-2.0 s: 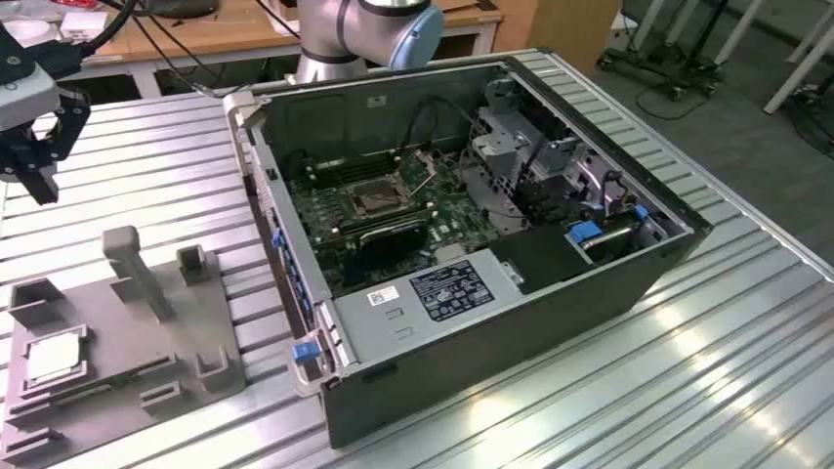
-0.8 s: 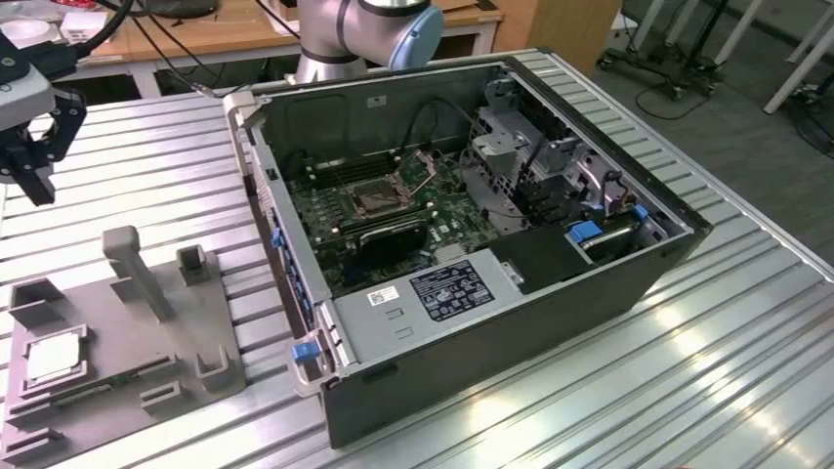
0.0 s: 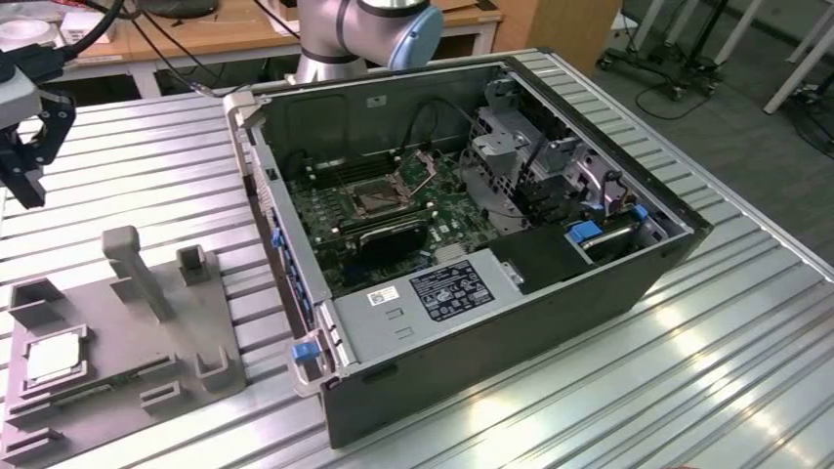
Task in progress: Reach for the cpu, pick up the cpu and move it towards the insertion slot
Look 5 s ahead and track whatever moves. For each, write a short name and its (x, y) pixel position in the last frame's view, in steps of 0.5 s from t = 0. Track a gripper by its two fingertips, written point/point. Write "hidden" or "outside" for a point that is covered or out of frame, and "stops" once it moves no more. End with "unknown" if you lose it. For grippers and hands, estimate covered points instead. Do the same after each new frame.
gripper: (40, 201)/(39, 201) (28, 205)/(27, 205) (12, 210)/(11, 210) (10, 211)/(10, 211) (10, 211)/(9, 211) (10, 211)/(9, 211) (9, 211)/(9, 211) (9, 211)/(8, 211) (9, 211)/(8, 211) (7, 214)/(7, 214) (5, 220)/(4, 220)

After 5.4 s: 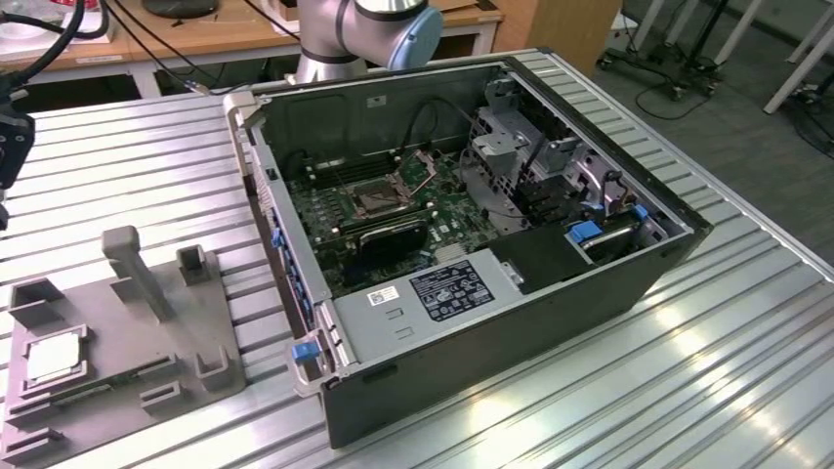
gripper: (4, 223)/(3, 223) (4, 223)/(3, 223) (5, 224)/(3, 224) (16, 225)/outside (15, 230)/outside (14, 233)/outside (13, 234)/outside (17, 233)/outside (28, 229)/outside (32, 229)/outside (35, 232)/outside

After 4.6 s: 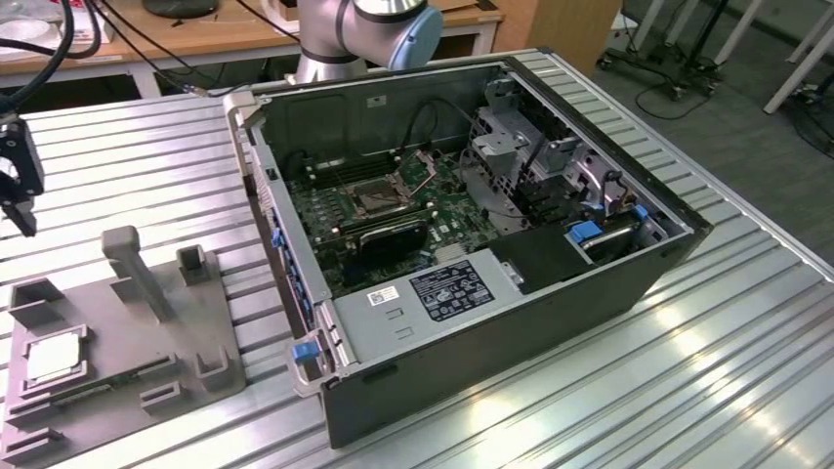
gripper: (33, 230)/outside (36, 234)/outside (40, 238)/outside (41, 240)/outside (41, 241)/outside (41, 241)/outside (44, 244)/outside (47, 247)/outside (51, 252)/outside (55, 254)/outside (59, 257)/outside

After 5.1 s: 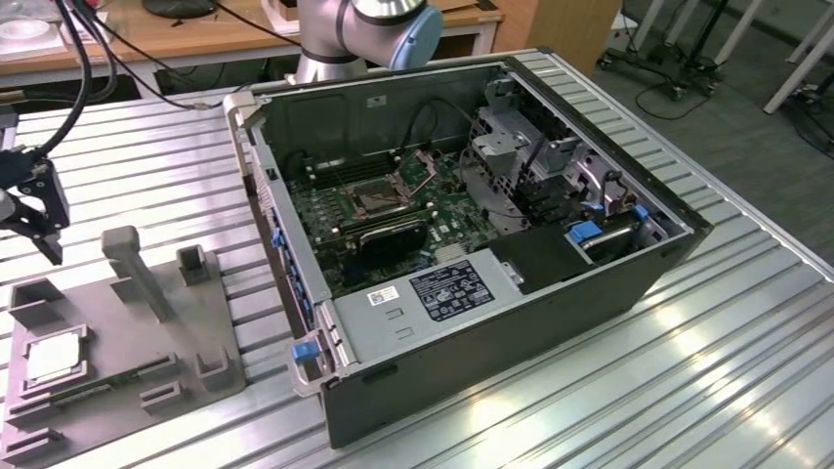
gripper: (59, 258)/outside (60, 267)/outside (61, 280)/outside (60, 291)/outside (59, 294)/outside (58, 294)/outside (59, 295)/outside (60, 296)/outside (62, 299)/outside (66, 303)/outside (68, 307)/outside

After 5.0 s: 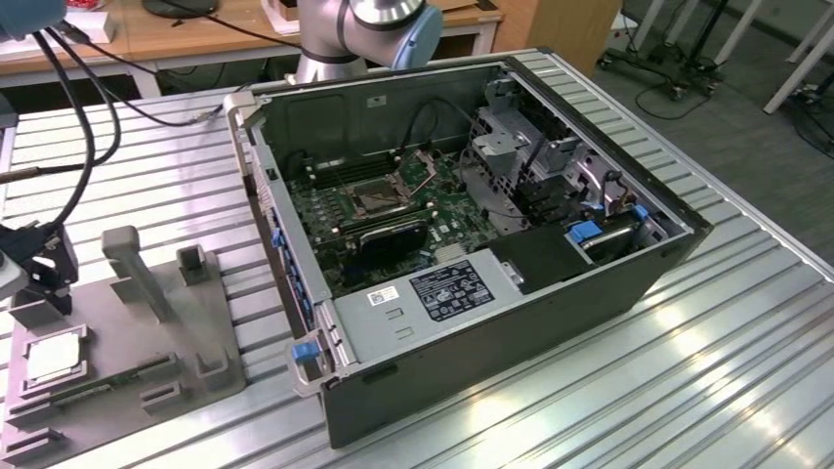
gripper: (68, 307)/outside (69, 311)/outside (72, 317)/(4, 339) (76, 322)/(9, 344) (80, 327)/(14, 348) (83, 331)/(17, 352) (90, 331)/(12, 357) (93, 335)/(16, 361) (96, 339)/(20, 365) (97, 341)/(22, 367) (94, 343)/(28, 366)

